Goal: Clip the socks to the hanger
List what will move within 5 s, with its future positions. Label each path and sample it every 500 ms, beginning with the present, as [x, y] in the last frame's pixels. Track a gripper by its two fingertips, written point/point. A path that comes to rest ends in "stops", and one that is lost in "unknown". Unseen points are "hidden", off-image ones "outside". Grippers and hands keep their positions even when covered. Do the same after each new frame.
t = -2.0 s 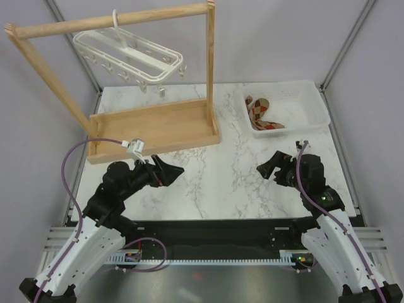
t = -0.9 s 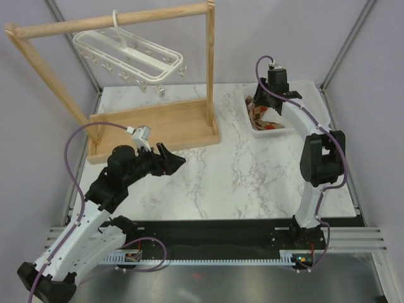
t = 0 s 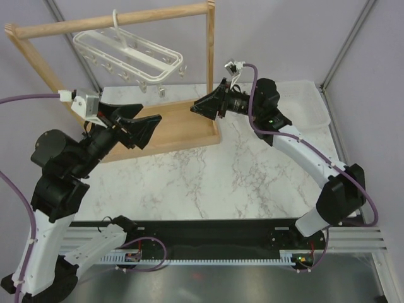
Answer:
brown argyle sock: hidden hidden [258, 109] [258, 109] [258, 110] [258, 110] [258, 108] [259, 90] [257, 115] [250, 122] [244, 122]
robot's left gripper: [144, 104]/[161, 114] [154, 104]/[171, 111] [150, 120]/[166, 128] [155, 133]/[171, 140] [156, 135]/[172, 141] [159, 137]/[174, 144] [160, 138]/[174, 144] [168, 140]/[182, 148] [188, 139]/[197, 150] [218, 143]/[230, 156] [235, 132]/[251, 146]
robot's right gripper: [191, 109]/[195, 104] [184, 99]/[188, 95] [245, 79]/[256, 81] [247, 103]/[254, 105] [253, 111]/[256, 112] [251, 112]/[254, 112] [252, 115]/[252, 115] [271, 74]/[271, 74] [261, 99]/[261, 99] [257, 99]/[257, 99] [252, 103]/[252, 103]

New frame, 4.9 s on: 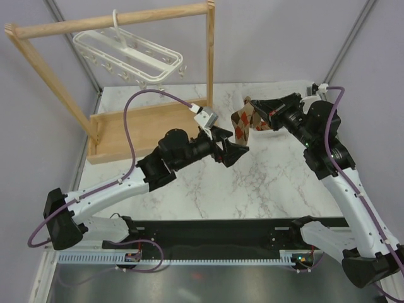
brown argyle sock: [244, 122] [249, 119] [251, 118] [220, 144] [203, 147] [194, 163] [197, 158] [197, 159] [197, 158] [201, 167] [203, 172]
robot's left gripper: [233, 133]/[248, 147] [239, 131]/[255, 141] [248, 132]/[250, 133] [237, 144]/[237, 144] [196, 131]/[196, 131] [201, 146]/[201, 146] [196, 146]/[196, 146] [195, 144]/[195, 144] [196, 143]/[196, 143] [187, 169]/[190, 153] [181, 159]/[188, 167]
robot's right gripper: [252, 102]/[252, 102] [258, 103]/[258, 103] [262, 102]/[262, 102] [244, 110]/[246, 112] [232, 140]/[245, 131] [205, 157]/[209, 136] [201, 171]/[205, 147] [204, 154]/[211, 136] [201, 149]/[201, 149] [209, 149]/[209, 149] [207, 158]/[207, 158]

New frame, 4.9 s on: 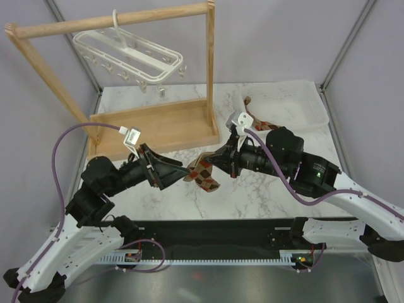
brown argyle sock: [202, 172] [204, 175] [200, 184] [193, 181] [193, 172] [193, 171] [193, 173] [202, 176] [210, 177] [215, 178] [217, 179]
robot's left gripper: [183, 162]/[190, 169] [185, 156]/[192, 179] [193, 159]/[195, 174] [187, 168]/[187, 168] [190, 149]/[190, 149] [191, 152]/[191, 152] [188, 154]/[188, 154] [145, 141]/[159, 145] [139, 103]/[163, 109] [146, 89]/[157, 93] [151, 88]/[167, 94]
robot's right gripper: [206, 158]/[206, 158] [203, 162]/[203, 162] [199, 169]/[199, 169] [204, 180]/[208, 163] [195, 175]/[197, 156] [185, 162]/[186, 155] [185, 164]/[185, 164] [196, 169]/[196, 169] [202, 171]/[202, 171] [210, 173]/[210, 173] [210, 172]/[210, 172]

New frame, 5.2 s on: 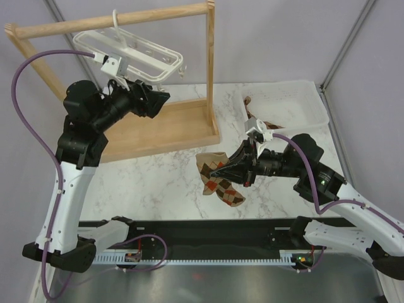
brown argyle sock: [217, 179] [218, 179] [218, 177] [218, 178] [219, 177] [219, 177] [220, 176] [221, 177] [222, 177] [215, 167] [199, 141]
robot's left gripper: [152, 87]/[168, 93] [155, 84]/[172, 93] [157, 85]/[174, 94] [157, 83]/[174, 92] [158, 79]/[174, 88] [162, 86]/[177, 95] [160, 79]/[174, 87] [167, 75]/[181, 84] [173, 73]/[177, 76] [172, 72]/[177, 74] [160, 74]/[164, 74]
robot's right gripper: [211, 172]/[211, 172] [212, 171]/[212, 171] [212, 171]/[212, 171] [213, 171]/[213, 171] [213, 170]/[213, 170] [213, 170]/[213, 170] [215, 170]/[215, 170] [216, 170]/[216, 170] [216, 170]/[216, 170] [206, 162]/[206, 162] [189, 138]/[189, 138]

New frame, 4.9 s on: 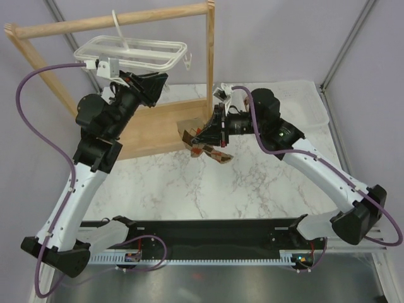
brown argyle sock: [201, 141] [184, 138] [181, 135] [178, 130] [177, 129] [175, 125] [171, 121] [171, 121] [173, 124] [167, 120] [162, 114]
white plastic clip hanger: [130, 54] [132, 54] [132, 55] [133, 55] [133, 56] [133, 56] [133, 56] [131, 55] [128, 54] [125, 52] [123, 50]
robot's left gripper: [161, 73]/[166, 73] [155, 80]/[159, 79] [154, 82]/[156, 80] [155, 80]/[156, 78] [155, 80]/[156, 78] [155, 81]/[157, 79] [155, 81]/[157, 79] [155, 84]/[157, 82] [149, 87]/[160, 82] [141, 109]/[154, 108] [122, 120]/[138, 119]
robot's right gripper: [192, 140]/[192, 140] [176, 128]/[176, 128] [175, 128]/[175, 128] [172, 125]/[172, 125] [171, 123]/[171, 123] [170, 120]/[170, 120] [166, 116]/[166, 116] [166, 116]/[166, 116] [165, 116]/[165, 115] [168, 120]/[174, 112] [197, 124]/[214, 115]

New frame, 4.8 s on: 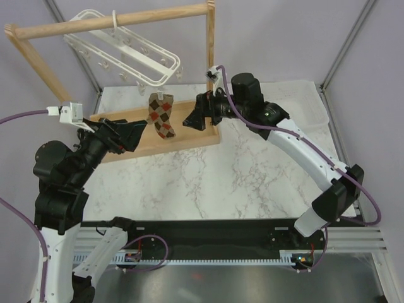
brown argyle sock: [161, 115] [164, 112] [168, 109] [173, 100] [178, 90] [183, 94] [184, 100] [183, 105] [183, 105] [183, 104] [176, 109]
robot's left gripper: [127, 119]/[145, 119] [139, 100]/[144, 100] [152, 83]/[153, 83] [162, 74]/[164, 73] [162, 80]/[168, 79] [150, 114]/[159, 115] [151, 133]/[161, 134] [154, 140]/[163, 141] [160, 143]/[169, 144] [161, 124]/[162, 124] [164, 73]/[164, 73]
robot's right gripper: [185, 122]/[198, 114] [219, 131]/[238, 124] [237, 132]/[259, 126] [240, 135]/[262, 130] [241, 135]/[264, 131] [240, 134]/[262, 131] [255, 119]/[266, 119] [268, 98]/[279, 99] [273, 107]/[284, 108] [270, 121]/[279, 122] [267, 104]/[276, 105]

